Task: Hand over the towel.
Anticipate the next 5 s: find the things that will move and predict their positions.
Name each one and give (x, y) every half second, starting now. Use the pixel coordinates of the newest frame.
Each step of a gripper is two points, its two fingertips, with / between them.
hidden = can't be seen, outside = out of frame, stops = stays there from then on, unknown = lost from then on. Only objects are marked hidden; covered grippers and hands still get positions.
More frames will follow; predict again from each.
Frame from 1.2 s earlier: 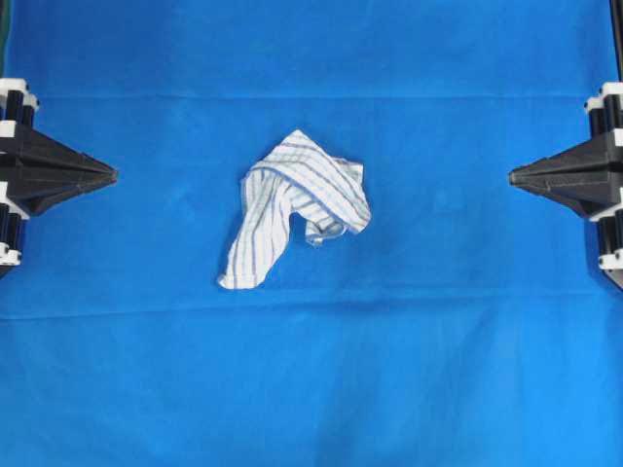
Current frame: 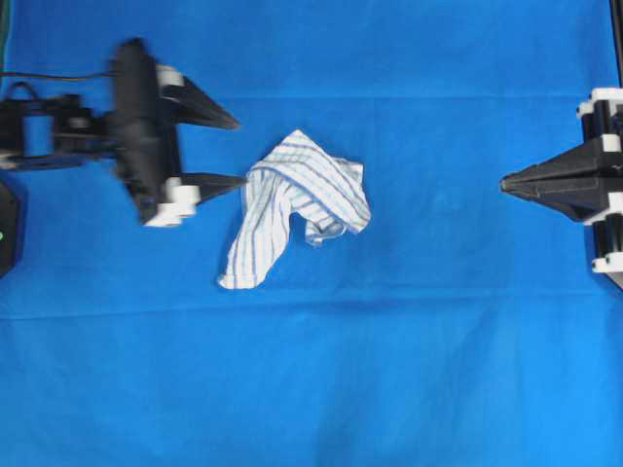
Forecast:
blue-striped white towel: (295, 201) (295, 203) (294, 204) (287, 191) (258, 195) (247, 202) (248, 203) (233, 204) (214, 204) (207, 204) (259, 213)
robot's left gripper: (244, 115)/(254, 186) (281, 159)/(291, 219) (283, 188)/(284, 199) (271, 144)/(272, 152) (198, 149)/(197, 161) (210, 155)/(210, 166) (210, 155)/(210, 166) (211, 155)/(210, 166) (211, 159)/(210, 170) (210, 163)/(209, 175) (193, 114)/(184, 215)
robot's right gripper: (497, 210)/(494, 187) (489, 214)/(486, 192) (486, 216)/(483, 194) (487, 215)/(484, 193) (487, 214)/(485, 192) (474, 215)/(471, 192) (408, 266)/(397, 179) (261, 283)/(257, 198) (210, 276)/(209, 214) (209, 251)/(209, 226) (258, 245)/(257, 220)

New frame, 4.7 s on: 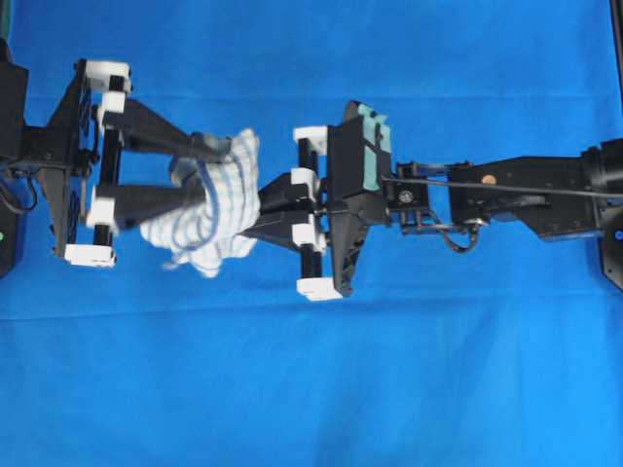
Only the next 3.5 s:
blue-striped white towel: (208, 204) (296, 219) (312, 215) (317, 210) (307, 205) (298, 199) stops
robot's left gripper: (211, 143)/(207, 194) (170, 110)/(161, 212) (162, 111)/(152, 213) (168, 114)/(158, 215) (169, 116)/(160, 216) (169, 117)/(160, 216) (170, 120)/(160, 219) (168, 123)/(159, 221)
robot's right gripper: (215, 250)/(214, 225) (306, 248)/(304, 223) (340, 248)/(337, 222) (299, 235)/(301, 215) (297, 237)/(298, 218) (296, 253)/(303, 191) (348, 233)/(349, 152) (409, 224)/(405, 137)

